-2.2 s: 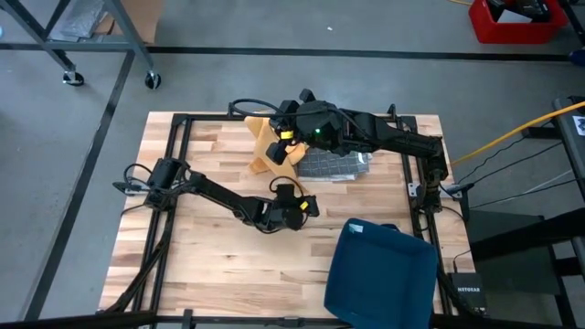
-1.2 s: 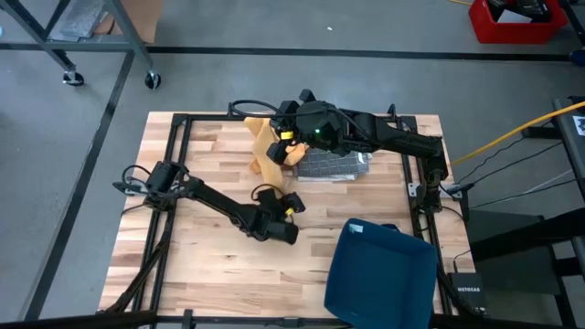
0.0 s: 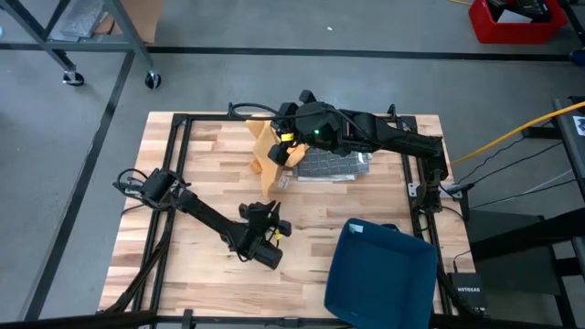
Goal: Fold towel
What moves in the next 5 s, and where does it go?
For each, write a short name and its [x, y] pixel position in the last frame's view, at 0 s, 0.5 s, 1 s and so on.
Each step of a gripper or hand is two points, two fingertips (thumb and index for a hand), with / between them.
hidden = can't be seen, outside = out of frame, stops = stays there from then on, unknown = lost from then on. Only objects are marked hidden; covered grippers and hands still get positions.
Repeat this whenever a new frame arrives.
robot's left gripper: [277, 202]/[280, 203] [264, 212]/[265, 213] [273, 212]/[281, 215] [287, 197]/[296, 199] [293, 192]/[302, 192] [292, 198]/[301, 199] [292, 180]/[301, 181] [299, 177]/[308, 176] [292, 184]/[301, 184] [292, 186]/[301, 186] [283, 190]/[293, 189]
robot's right gripper: [268, 120]/[268, 120] [268, 120]/[268, 120] [267, 120]/[267, 120] [267, 120]/[267, 120] [269, 118]/[269, 118] [305, 98]/[305, 98] [292, 99]/[292, 99] [289, 102]/[290, 102] [288, 104]/[289, 104] [282, 105]/[283, 104] [280, 106]/[281, 105]

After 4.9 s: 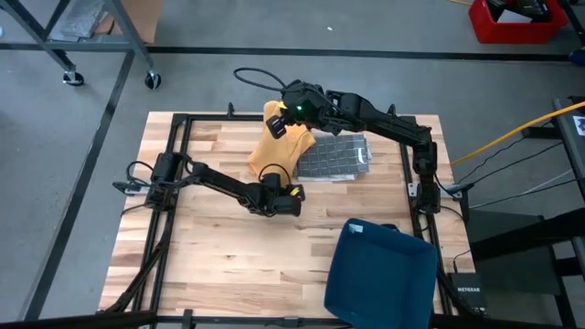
orange towel: [279, 148] [279, 148] [279, 149] [279, 149] [277, 151] [267, 141] [250, 119] [235, 99] [229, 92] [223, 90] [216, 80]
robot's left gripper: [284, 190]/[294, 188] [280, 195]/[289, 197] [277, 200]/[287, 204] [274, 204]/[276, 205] [270, 213]/[270, 213] [220, 176]/[220, 176] [192, 128]/[192, 128] [156, 93]/[156, 93] [146, 71]/[146, 71] [131, 42]/[131, 42] [89, 19]/[89, 19]
robot's right gripper: [280, 106]/[281, 105] [281, 107]/[282, 106] [280, 108]/[281, 108] [280, 109]/[281, 109] [280, 109]/[281, 108] [262, 89]/[263, 88] [261, 54]/[262, 53] [273, 10]/[274, 9] outside outside outside

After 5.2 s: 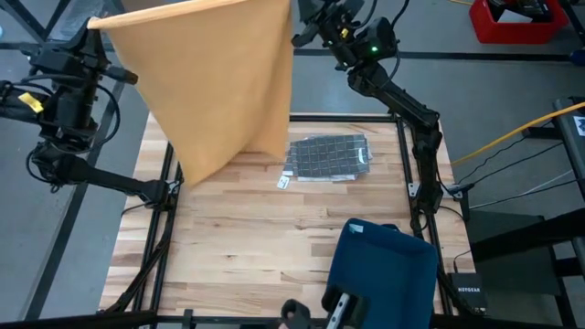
orange towel: [214, 77] [220, 87] [225, 96] [220, 89] [216, 77] [237, 73] [215, 73] [220, 72] [245, 83] [252, 111] [274, 164]
robot's left gripper: [82, 14]/[82, 14] [80, 11]/[80, 11] [138, 44]/[138, 44] [121, 33]/[121, 33] [114, 24]/[114, 24] [118, 19]/[118, 19] outside [85, 2]/[85, 2] [136, 22]/[136, 22] [157, 38]/[157, 38] [189, 105]/[189, 106]
robot's right gripper: outside outside [276, 4]/[276, 3] outside outside outside outside outside outside [336, 27]/[336, 26] [349, 103]/[348, 101]

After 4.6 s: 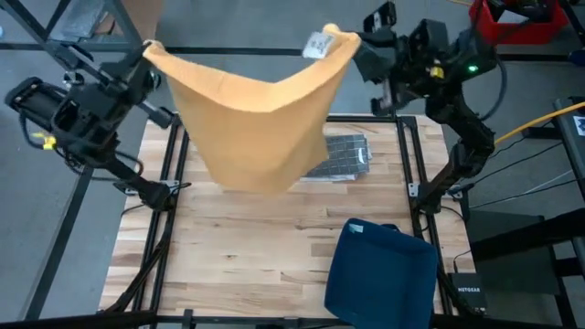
orange towel: [253, 117] [279, 175] [262, 165] [246, 155] [238, 144] [236, 137] [236, 137] [237, 140] [238, 143] [235, 144] [237, 152]
robot's left gripper: [163, 46]/[163, 46] [190, 124]/[190, 124] [186, 158]/[186, 158] [128, 59]/[128, 59] [135, 64]/[135, 64] [136, 60]/[136, 60] [129, 57]/[129, 57] [144, 67]/[144, 67] [152, 72]/[152, 72] [141, 72]/[141, 72] [162, 99]/[162, 99]
robot's right gripper: [344, 33]/[343, 32] [349, 119]/[349, 118] [354, 144]/[353, 142] [361, 100]/[361, 99] [315, 91]/[315, 90] [313, 69]/[313, 67] [310, 57]/[311, 57] [305, 67]/[306, 66] [304, 76]/[304, 76] [302, 77]/[302, 76] [302, 81]/[302, 81]

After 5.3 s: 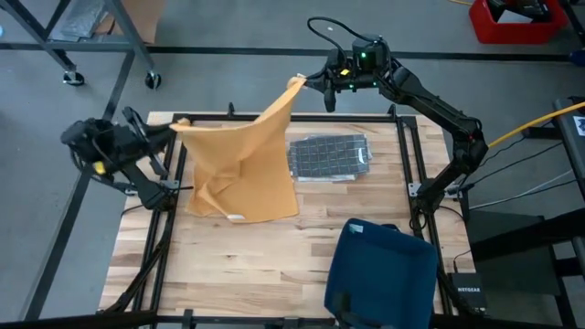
orange towel: [243, 163] [241, 157] [239, 152] [241, 145] [238, 142] [227, 154] [226, 159] stops
human hand: outside outside outside [351, 295]/[358, 287] [350, 300]/[357, 291] [345, 303]/[354, 293] outside outside outside outside [236, 327]/[242, 318]
robot's left gripper: [182, 125]/[182, 125] [179, 127]/[179, 127] [161, 102]/[161, 102] [167, 102]/[167, 102] [163, 92]/[163, 92] [142, 75]/[142, 75] [156, 87]/[156, 87] [156, 87]/[156, 87] [161, 96]/[161, 96] stops
robot's right gripper: [302, 82]/[302, 81] [302, 86]/[303, 85] [293, 83]/[293, 82] [301, 54]/[301, 53] [306, 45]/[307, 44] [305, 63]/[305, 62] [277, 92]/[277, 92] [257, 119]/[257, 119] [245, 116]/[246, 114] [239, 117]/[245, 105] [223, 140]/[225, 127]

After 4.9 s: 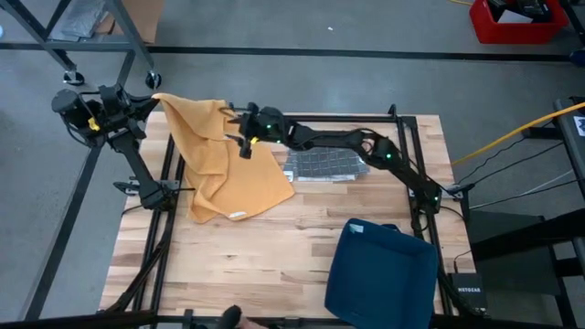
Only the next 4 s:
orange towel: [227, 161] [227, 162] [229, 166] [231, 172] [232, 173] [231, 175] [228, 180] [225, 187] [224, 189]
robot's left gripper: [162, 97]/[162, 97] [165, 105]/[165, 105] [178, 132]/[178, 132] [184, 144]/[184, 144] [191, 154]/[191, 154] [193, 156]/[193, 156] [185, 149]/[185, 149] [180, 145]/[180, 145] [179, 145]/[179, 145]
robot's right gripper: [225, 135]/[227, 122] [228, 149]/[229, 137] [229, 152]/[231, 141] [207, 159]/[210, 147] [203, 164]/[209, 151] [206, 156]/[214, 145] [209, 157]/[216, 146] [216, 160]/[223, 150] [219, 162]/[224, 155]

